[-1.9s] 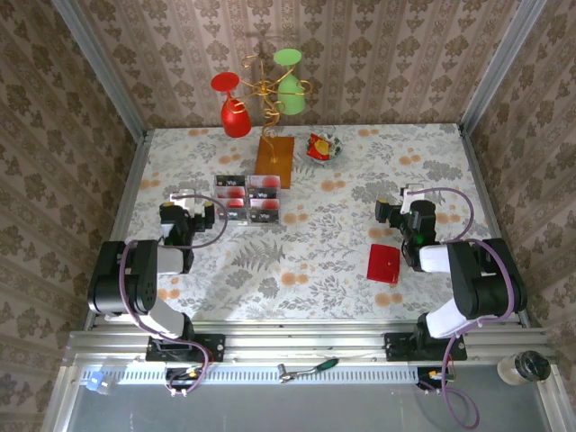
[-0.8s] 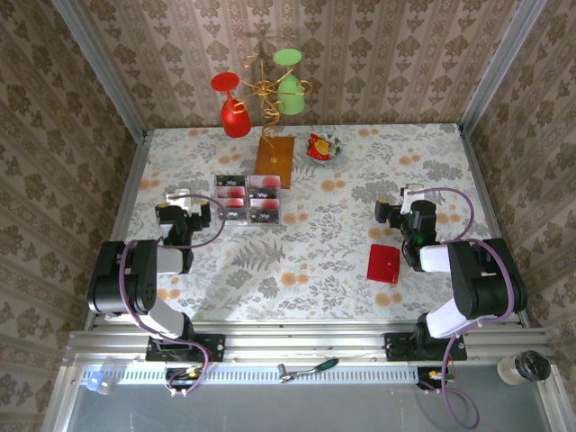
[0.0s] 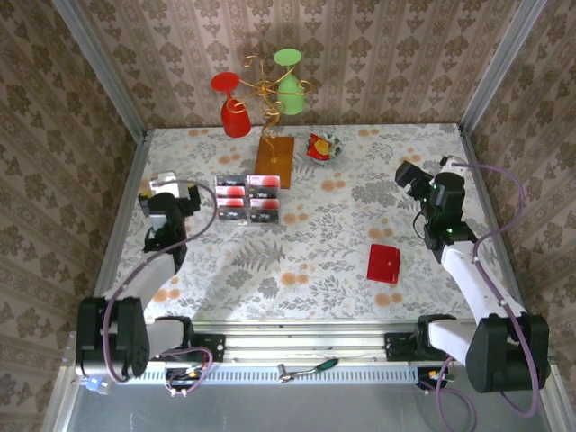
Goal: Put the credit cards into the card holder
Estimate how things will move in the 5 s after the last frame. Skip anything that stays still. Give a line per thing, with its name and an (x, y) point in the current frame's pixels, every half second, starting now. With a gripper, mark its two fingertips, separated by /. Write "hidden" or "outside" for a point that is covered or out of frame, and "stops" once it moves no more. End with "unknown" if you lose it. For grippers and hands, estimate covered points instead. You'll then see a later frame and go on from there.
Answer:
clear acrylic card stand: (248, 200) (248, 200) (248, 200) (248, 200) (248, 200) (263, 201) (300, 202) (320, 201) (324, 198) stops
robot's left gripper: (152, 191)/(187, 185) (171, 190)/(203, 178) (177, 205)/(202, 190) (194, 189)/(212, 174) (210, 191)/(227, 178) (228, 197)/(246, 186) (266, 196)/(286, 189) (287, 196)/(307, 190) (291, 192)/(311, 186) (276, 194)/(295, 187) (259, 194)/(283, 188)
robot's right gripper: (408, 164)/(436, 178) (384, 205)/(406, 220) (355, 231)/(379, 241) (353, 230)/(377, 239) (353, 228)/(378, 237) (350, 226)/(375, 234) (341, 226)/(365, 234) (327, 228)/(349, 236) (325, 213)/(346, 222) (336, 214)/(357, 222) (385, 242)/(405, 258)

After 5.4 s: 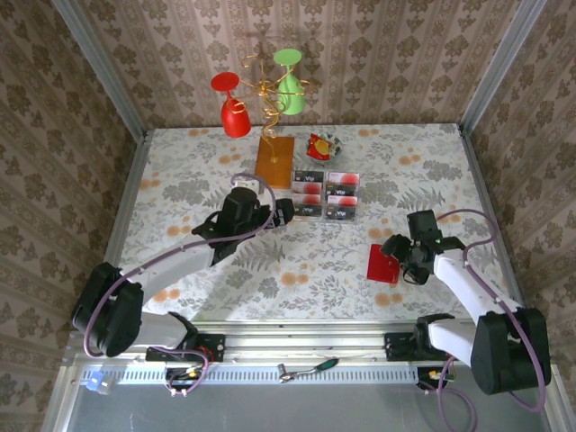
red card holder wallet: (383, 264) (375, 259) (366, 254) (362, 251) (351, 247) (346, 245) (345, 245) (344, 245) (344, 244) (343, 243) (340, 240)
robot's left gripper: (261, 207)/(289, 204) (267, 213)/(295, 212) (272, 210)/(301, 210) (276, 211)/(304, 212) (278, 210)/(306, 211) (278, 212)/(306, 213) (277, 213)/(306, 214) (280, 213)/(308, 215) (295, 223)/(322, 233) (300, 231)/(327, 243) (301, 233)/(327, 246)
robot's right gripper: (387, 252)/(409, 270) (375, 250)/(395, 267) (366, 246)/(380, 259) (359, 246)/(373, 257) (358, 249)/(364, 254) (357, 244)/(357, 245) (352, 246)/(361, 253) (346, 253)/(355, 259) (346, 250)/(354, 257) (345, 248)/(352, 254) (343, 244)/(348, 248)

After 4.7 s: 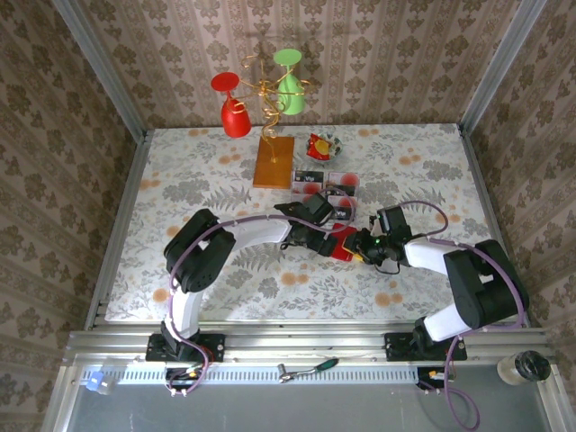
red card holder wallet: (343, 242) (338, 239) (324, 226) (302, 208) (291, 203) (284, 204) stops
robot's left gripper: (301, 233)/(327, 246) (301, 233)/(328, 247) (273, 203)/(303, 208) (256, 202)/(277, 192) (257, 198)/(275, 187) (253, 193)/(272, 182) (269, 192)/(283, 185) (275, 187)/(283, 183) (278, 188)/(280, 187) stops
robot's right gripper: (344, 246)/(351, 251) (344, 244)/(345, 245) (337, 237)/(338, 237) (302, 210)/(302, 210) (294, 210)/(295, 211) (293, 212)/(293, 212) (291, 209)/(292, 209) (291, 209)/(291, 209) (290, 210)/(296, 215) (290, 200)/(309, 202) (284, 208)/(305, 207)

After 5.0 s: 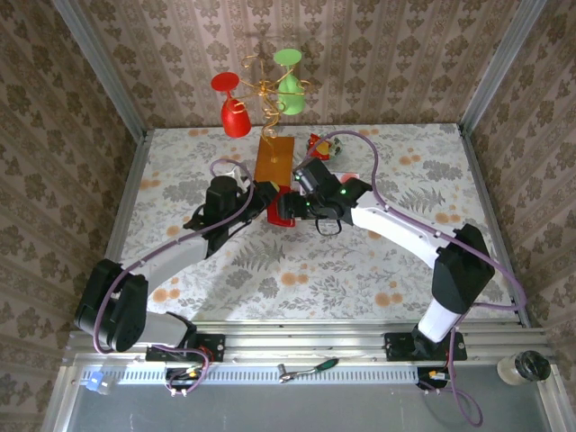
red card holder wallet: (282, 206) (285, 206) (286, 202) (287, 197) (291, 193) (294, 188) (297, 185) (298, 183) stops
robot's left gripper: (276, 188)/(277, 187) (280, 188)/(281, 187) (281, 182)/(282, 181) (283, 178)/(284, 177) (287, 174)/(288, 173) (289, 169)/(289, 167) (290, 165)/(291, 164) stops
robot's right gripper: (284, 208)/(304, 207) (322, 217)/(341, 218) (314, 202)/(334, 207) (297, 196)/(310, 202) (304, 198)/(312, 203) (311, 193)/(316, 197) (310, 186)/(313, 190) (311, 188)/(312, 191) (308, 189)/(310, 192) (307, 186)/(309, 191) (310, 183)/(311, 186)

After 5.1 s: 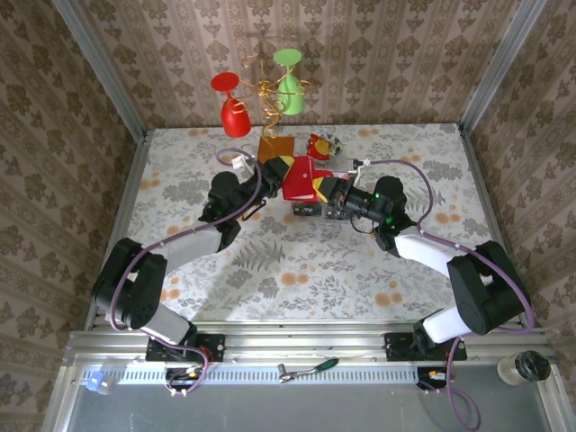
red card holder wallet: (300, 178) (299, 181) (300, 191) (304, 203) (306, 212) (304, 224) (301, 244) (302, 253) stops
robot's left gripper: (293, 161)/(293, 160) (292, 173)/(295, 163) (270, 178)/(287, 171) (287, 179)/(314, 186) (278, 186)/(305, 197) (259, 210)/(286, 219) (257, 229)/(282, 236) (255, 239)/(279, 247) stops
robot's right gripper: (311, 183)/(311, 184) (312, 186)/(312, 186) (314, 195)/(314, 196) (317, 205)/(317, 206) (318, 211)/(318, 211) (320, 221)/(320, 221) (321, 242)/(321, 243) (320, 248)/(325, 252) (330, 228)/(343, 234) (319, 241)/(330, 244) (328, 251)/(339, 255)

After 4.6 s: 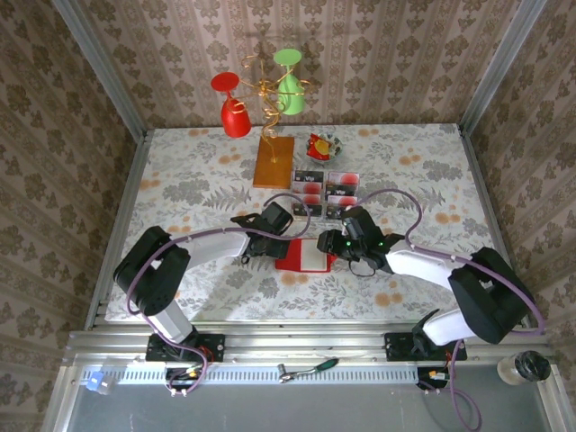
robot's left gripper: (255, 239)/(280, 246) (254, 240)/(279, 248) (255, 240)/(279, 247) (251, 241)/(275, 248) (248, 235)/(274, 240) (245, 242)/(271, 245) (243, 246)/(268, 249) (243, 246)/(268, 249) (243, 246)/(269, 249) (251, 244)/(277, 249) (252, 250)/(277, 253)
robot's right gripper: (320, 242)/(331, 246) (329, 251)/(340, 255) (320, 243)/(327, 245) (295, 251)/(295, 252) (288, 253)/(288, 253) (285, 252)/(285, 252) (289, 243)/(293, 243) (306, 245)/(307, 245) (293, 247)/(294, 247) (291, 249)/(292, 249) (298, 242)/(299, 242)

